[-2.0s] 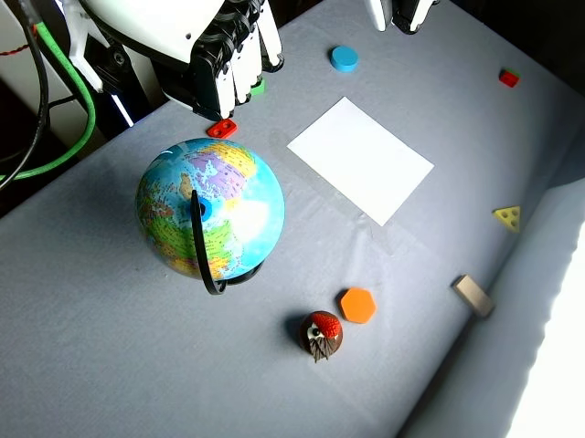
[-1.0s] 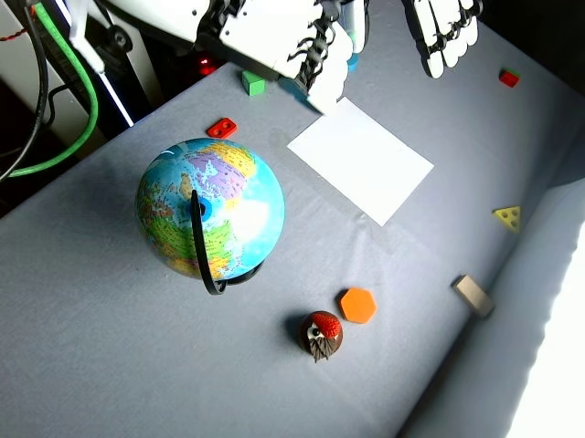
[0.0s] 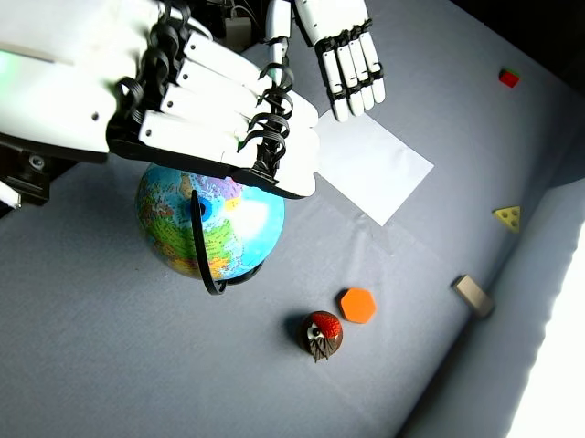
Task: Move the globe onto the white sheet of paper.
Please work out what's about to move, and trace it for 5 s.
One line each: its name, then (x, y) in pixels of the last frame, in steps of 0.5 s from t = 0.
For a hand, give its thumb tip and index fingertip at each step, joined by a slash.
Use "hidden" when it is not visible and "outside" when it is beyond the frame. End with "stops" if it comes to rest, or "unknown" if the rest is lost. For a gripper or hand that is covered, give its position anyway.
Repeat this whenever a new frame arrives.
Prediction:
globe on a black stand: (210, 212) (210, 212) (210, 212) (210, 212) (194, 213) (196, 214) (196, 214) (199, 211) (203, 209) (207, 206) (232, 198)
left white robot hand: (210, 39)/(314, 119) (189, 87)/(291, 170) (168, 134)/(268, 221) (146, 182)/(245, 272) (120, 185)/(227, 268) (127, 218)/(229, 308) (60, 233)/(151, 304) (89, 223)/(173, 281) (118, 214)/(195, 258) (146, 204)/(218, 235) (163, 201)/(234, 229)
right white robot hand: (282, 89)/(342, 120) (283, 97)/(342, 127) (285, 104)/(342, 134) (286, 111)/(342, 141) (280, 109)/(333, 142) (282, 109)/(335, 141) (285, 109)/(337, 141) stops

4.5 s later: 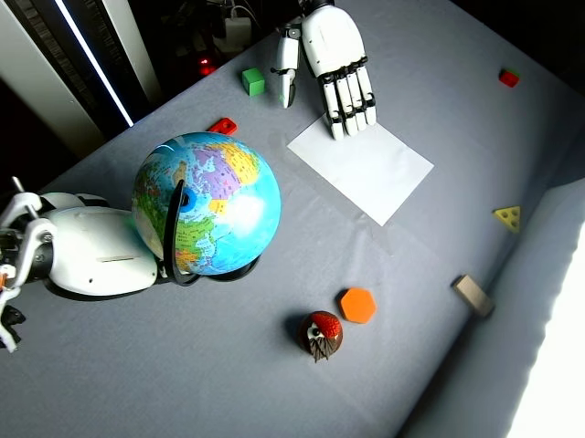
globe on a black stand: (207, 206) (232, 198) (256, 190) (266, 187) (276, 184) (309, 173) (351, 144) (373, 121) (383, 110) (382, 108) (380, 113)
left white robot hand: (146, 204)/(218, 235) (163, 201)/(234, 229) (179, 197)/(251, 222) (197, 198)/(266, 223) (215, 198)/(283, 223) (241, 191)/(306, 214) (272, 169)/(335, 187) (293, 149)/(353, 166) (302, 139)/(362, 157) (297, 133)/(362, 158) (248, 129)/(319, 159)
right white robot hand: (286, 107)/(338, 139) (287, 105)/(339, 137) (288, 103)/(340, 135) (291, 101)/(343, 133) (293, 99)/(346, 130) (290, 99)/(344, 129) (290, 98)/(343, 127) (287, 97)/(340, 125) (287, 95)/(341, 121) (285, 91)/(340, 115) (286, 82)/(339, 102)

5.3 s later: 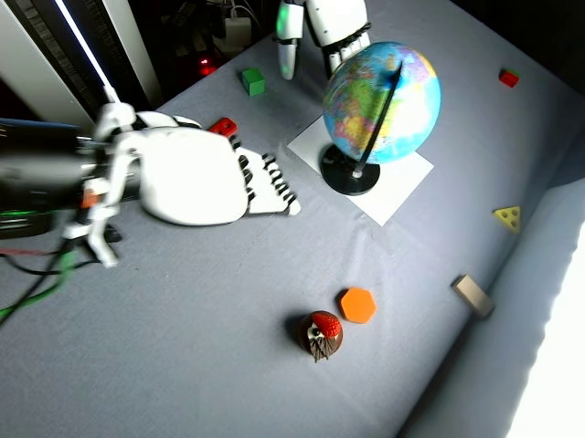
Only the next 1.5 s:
left white robot hand: (207, 133)/(277, 171) (195, 121)/(255, 158) (183, 109)/(233, 145) (175, 102)/(220, 137)
right white robot hand: (287, 78)/(341, 91) (280, 76)/(325, 88) (274, 74)/(310, 84) (270, 73)/(301, 82)

